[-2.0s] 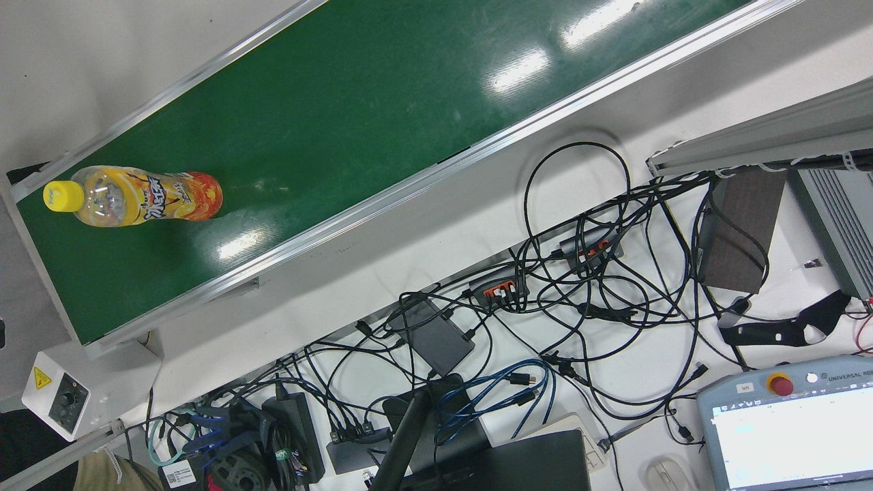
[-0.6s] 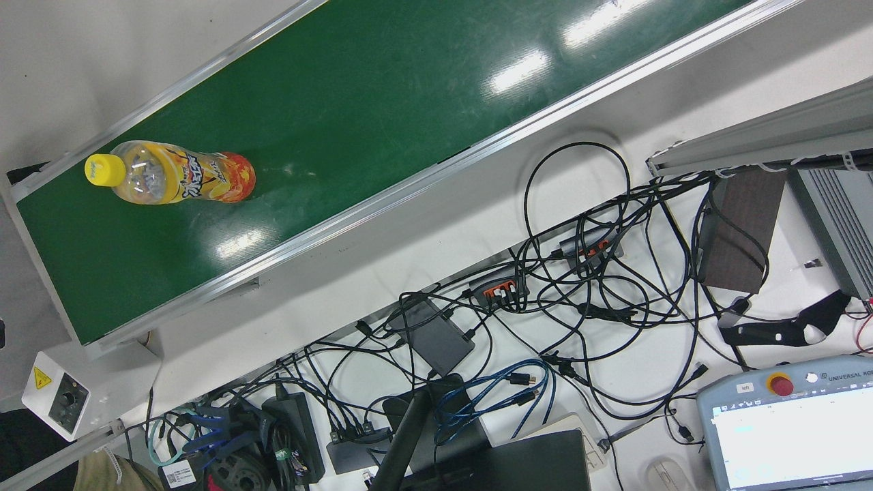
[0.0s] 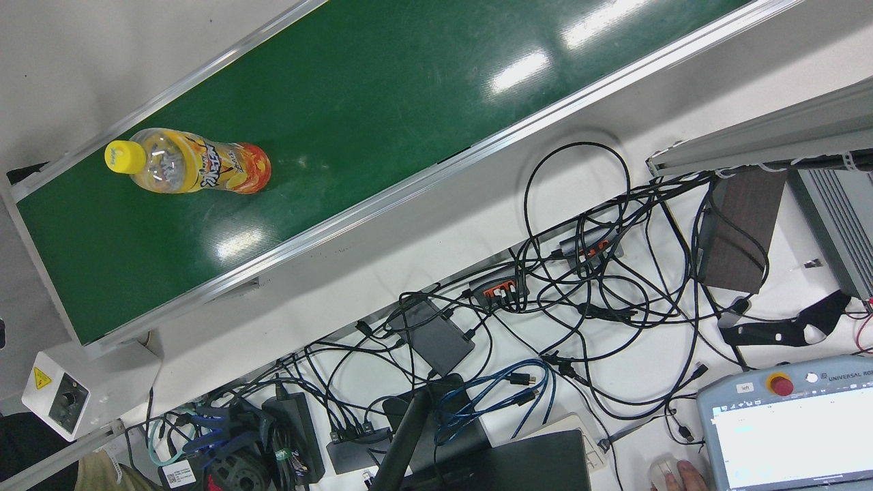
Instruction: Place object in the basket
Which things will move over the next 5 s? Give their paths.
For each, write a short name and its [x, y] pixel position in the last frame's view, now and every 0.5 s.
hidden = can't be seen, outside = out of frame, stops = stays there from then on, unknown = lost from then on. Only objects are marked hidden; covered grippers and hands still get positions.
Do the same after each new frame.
iced tea bottle with yellow cap: [192, 162] [207, 153] [222, 144] [237, 135] [253, 125] [268, 115] [284, 106] [301, 96] [317, 86] [334, 76] [352, 65]

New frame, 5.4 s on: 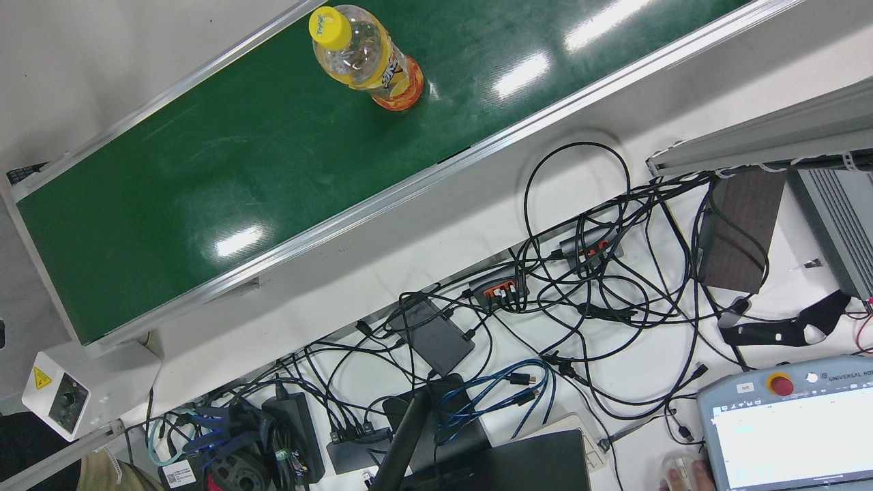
iced tea bottle with yellow cap: [367, 56] [383, 47] [399, 39] [418, 31] [440, 24] [461, 19] [482, 17] [500, 15] [518, 13] [536, 10] [553, 7]

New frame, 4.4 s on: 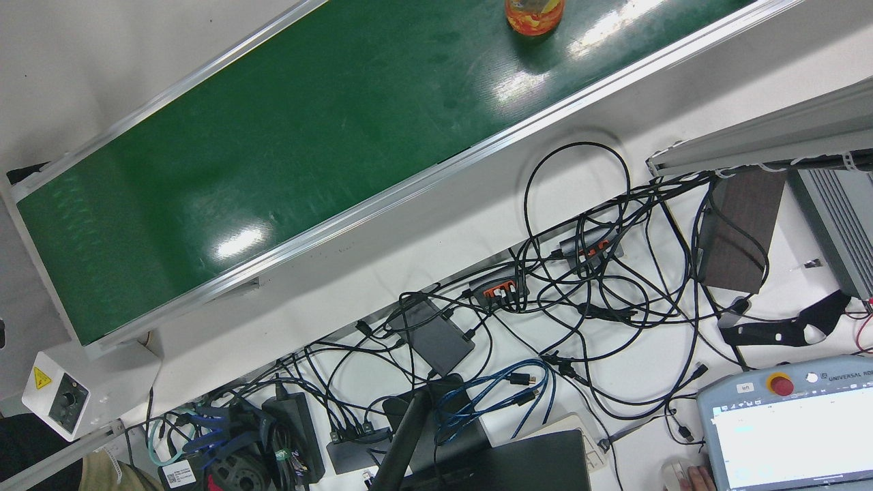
iced tea bottle with yellow cap: [533, 11] [550, 8] [567, 5] hidden hidden hidden hidden hidden hidden hidden hidden

